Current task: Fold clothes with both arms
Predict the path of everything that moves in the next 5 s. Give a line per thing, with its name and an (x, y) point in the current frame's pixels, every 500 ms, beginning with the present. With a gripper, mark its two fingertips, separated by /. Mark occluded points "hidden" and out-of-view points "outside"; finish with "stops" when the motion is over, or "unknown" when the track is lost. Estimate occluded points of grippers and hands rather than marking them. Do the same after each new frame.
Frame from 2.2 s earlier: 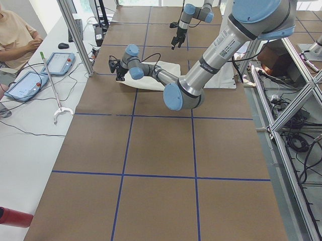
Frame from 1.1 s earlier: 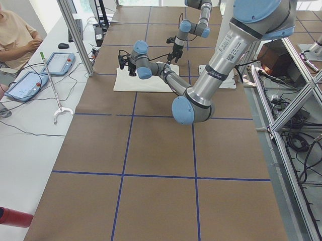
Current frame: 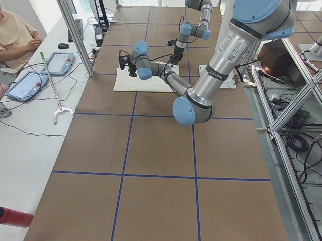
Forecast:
cream shirt: (146, 78) (148, 77) (150, 76) (151, 75) (151, 75) (151, 75) (153, 75) (155, 75) (158, 74) (162, 74) (158, 75)
robot's left gripper: (130, 76)/(130, 71) (132, 76)/(131, 72) (149, 78)/(147, 74) (174, 85)/(172, 80) (183, 90)/(179, 85) (185, 91)/(182, 86) (185, 91)/(182, 88) (183, 86)/(183, 86) (192, 79)/(192, 79) (193, 66)/(193, 66) (172, 66)/(172, 66)
robot's right gripper: (171, 67)/(176, 66) (172, 66)/(173, 66) (175, 62)/(175, 62) (177, 62)/(178, 62) (178, 62)/(178, 62) (178, 62)/(178, 62) (178, 62)/(178, 62) (177, 62)/(178, 62) (179, 58)/(180, 58) (179, 50)/(179, 50) (164, 50)/(164, 50)

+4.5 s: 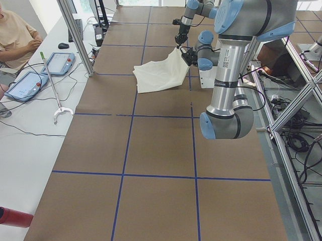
cream shirt: (163, 74) (158, 76) (154, 77) (151, 78) (150, 78) (149, 78) (149, 77) (148, 76) stops
robot's left gripper: (191, 65)/(191, 65) (171, 67)/(171, 67) (157, 74)/(157, 74) (143, 84)/(143, 84) (131, 90)/(130, 87) (136, 82)/(135, 78) (145, 84)/(145, 82) (155, 89)/(155, 89) (163, 85)/(163, 85) (173, 83)/(173, 83) (176, 77)/(176, 77)
robot's right gripper: (178, 50)/(178, 50) (162, 50)/(163, 50) (150, 57)/(151, 56) (143, 63)/(143, 63) (133, 63)/(137, 61) (134, 64)/(142, 61) (139, 69)/(145, 67) (141, 68)/(141, 68) stops

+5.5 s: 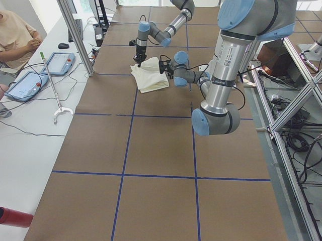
robot's left gripper: (167, 74)/(167, 74) (163, 77)/(163, 77) (161, 84)/(161, 84) (163, 84)/(163, 84) (161, 77)/(161, 77) (147, 89)/(147, 89) (128, 117)/(128, 117) (120, 134)/(121, 133) (118, 143)/(121, 133) (111, 158)/(119, 142) (124, 171)/(131, 153)
robot's right gripper: (139, 68)/(139, 68) (139, 67)/(139, 67) (139, 67)/(139, 67) (138, 66)/(138, 66) (137, 62)/(140, 61) (139, 42)/(145, 40) (151, 21)/(153, 19) (160, 11)/(161, 8) (163, 7)/(163, 4) stops

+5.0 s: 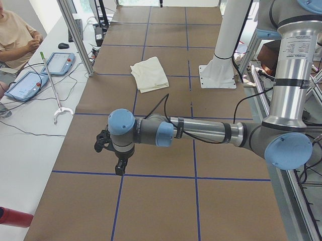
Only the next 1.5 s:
robot's left gripper: (123, 171)/(130, 153) (132, 169)/(137, 151) (132, 166)/(138, 149) (138, 171)/(142, 153)

